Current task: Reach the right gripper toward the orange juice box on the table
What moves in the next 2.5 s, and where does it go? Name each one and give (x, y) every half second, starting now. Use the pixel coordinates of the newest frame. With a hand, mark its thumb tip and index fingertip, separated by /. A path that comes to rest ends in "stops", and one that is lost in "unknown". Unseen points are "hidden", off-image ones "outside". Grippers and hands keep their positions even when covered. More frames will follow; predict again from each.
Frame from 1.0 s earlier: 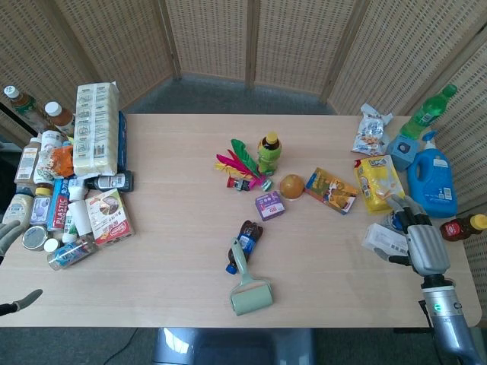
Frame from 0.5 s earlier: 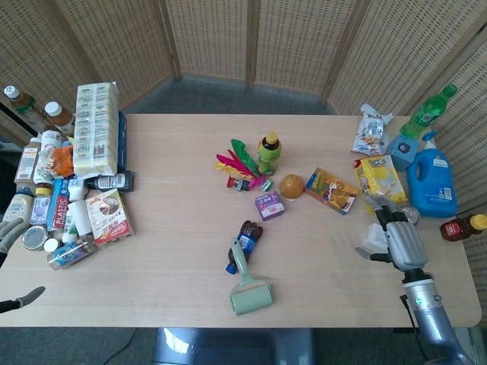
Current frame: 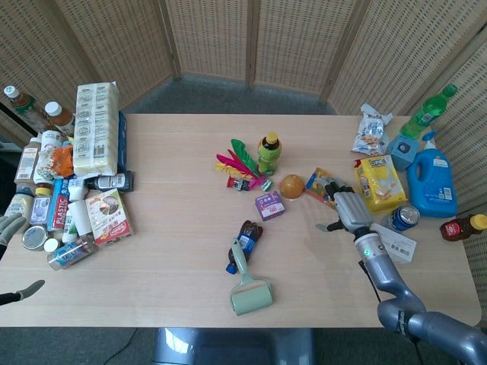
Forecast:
orange and blue juice box: (332, 191) (332, 191) (332, 191) (330, 194) (331, 192) (324, 181)
right robot hand: (317, 226)/(317, 179) (310, 214)/(313, 172) (313, 208)/(317, 169) (318, 208)/(323, 169) (324, 205)/(325, 165) (319, 195)/(318, 154)

